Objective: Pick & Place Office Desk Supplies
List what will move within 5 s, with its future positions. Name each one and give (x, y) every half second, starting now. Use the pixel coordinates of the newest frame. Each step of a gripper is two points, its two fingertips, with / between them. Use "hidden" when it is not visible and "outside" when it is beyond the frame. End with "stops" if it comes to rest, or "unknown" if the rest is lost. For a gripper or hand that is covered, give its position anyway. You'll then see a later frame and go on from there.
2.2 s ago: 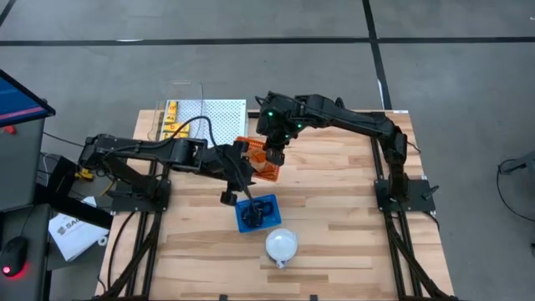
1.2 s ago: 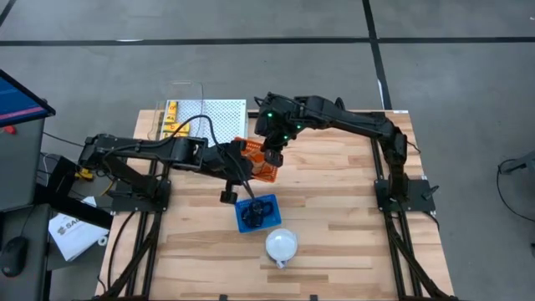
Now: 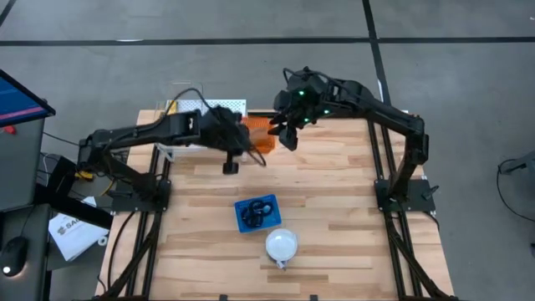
orange basket with rubber bands: (253, 135) (244, 117) (232, 106) (230, 117) (229, 117) (227, 118) (225, 120) (224, 121) (224, 121) (223, 121) (229, 119)
robot's left gripper: (253, 149)/(253, 149) (252, 120)/(252, 120) (243, 111)/(243, 111) (245, 122)/(245, 122) (239, 118)/(239, 118) (236, 118)/(241, 119) (247, 120)/(252, 125) (230, 142)/(229, 149) (226, 137)/(226, 142) (227, 138)/(227, 142) (239, 133)/(239, 133)
robot's right gripper: (269, 132)/(271, 124) (272, 127)/(274, 119) (273, 127)/(276, 118) (279, 123)/(281, 114) (281, 121)/(283, 112) (280, 123)/(283, 114) (280, 125)/(282, 116) (278, 130)/(281, 120) stops

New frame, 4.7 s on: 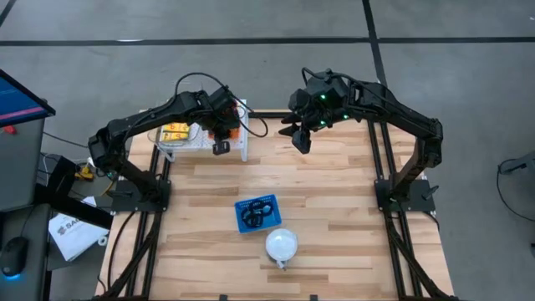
orange basket with rubber bands: (223, 120) (232, 118) (236, 116) (236, 116) (234, 115) (232, 114) (232, 114) (232, 115) (232, 115) (231, 115) (227, 115)
robot's left gripper: (230, 136)/(230, 137) (248, 130)/(248, 130) (253, 117)/(253, 117) (251, 123)/(251, 123) (246, 119)/(246, 119) (247, 115)/(250, 117) (242, 116)/(244, 121) (229, 127)/(229, 135) stops

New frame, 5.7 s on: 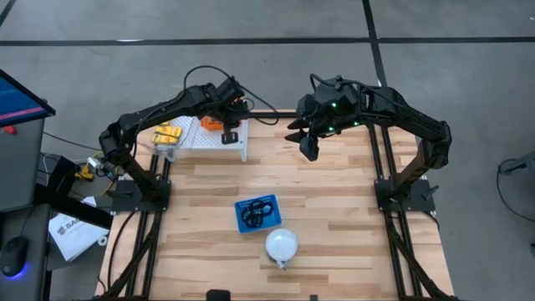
robot's left gripper: (239, 124)/(239, 124) (244, 124)/(244, 125) (241, 121)/(241, 121) (242, 120)/(242, 120) (241, 119)/(241, 121) (241, 115)/(241, 119) (238, 114)/(238, 117) (234, 117)/(234, 120) (234, 106)/(235, 110) (202, 103)/(202, 103) (192, 96)/(192, 96)

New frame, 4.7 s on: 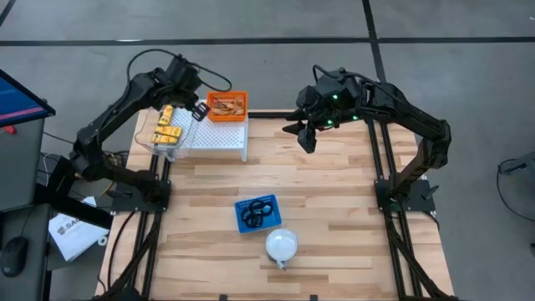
robot's left gripper: (194, 99)/(194, 99) (198, 96)/(198, 96) (201, 90)/(201, 90) (199, 83)/(199, 83) (193, 100)/(193, 100) (181, 147)/(181, 147) (183, 157)/(183, 157) (195, 150)/(195, 150) (192, 152)/(192, 152) (194, 149)/(194, 149) (203, 142)/(203, 142)

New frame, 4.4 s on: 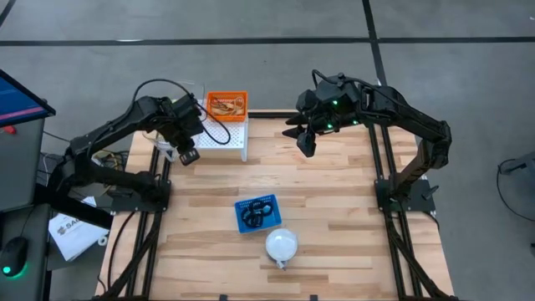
robot's left gripper: (192, 150)/(192, 150) (201, 143)/(201, 143) (189, 128)/(189, 128) (148, 109)/(148, 109) (136, 111)/(136, 111) (140, 125)/(140, 125) (144, 127)/(144, 127) (145, 128)/(145, 128) (148, 129)/(148, 129) (145, 129)/(145, 129) (158, 134)/(158, 134)

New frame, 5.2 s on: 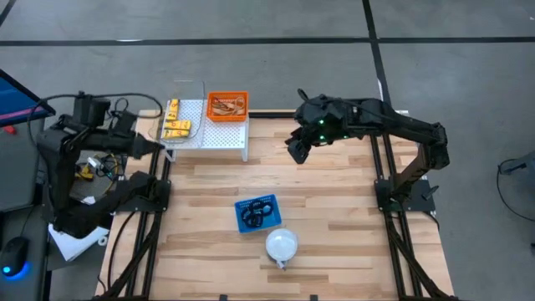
blue basket with black items: (257, 213) (257, 213) (257, 213) (257, 213) (257, 213) (257, 213) (257, 214) (255, 214) (250, 203) (243, 161) (237, 144)
robot's left gripper: (166, 146)/(166, 146) (169, 152)/(169, 152) (231, 164)/(231, 164) (227, 238)/(227, 238) (243, 248)/(242, 251) (251, 229)/(252, 238) (244, 228)/(245, 236) (241, 228)/(241, 232) (236, 217)/(236, 217) (226, 176)/(226, 176) (221, 154)/(221, 154)
robot's right gripper: (286, 141)/(292, 134) (281, 137)/(287, 131) (282, 139)/(288, 132) (294, 144)/(299, 135) (301, 141)/(305, 132) (311, 141)/(315, 132) (315, 140)/(318, 130) stops

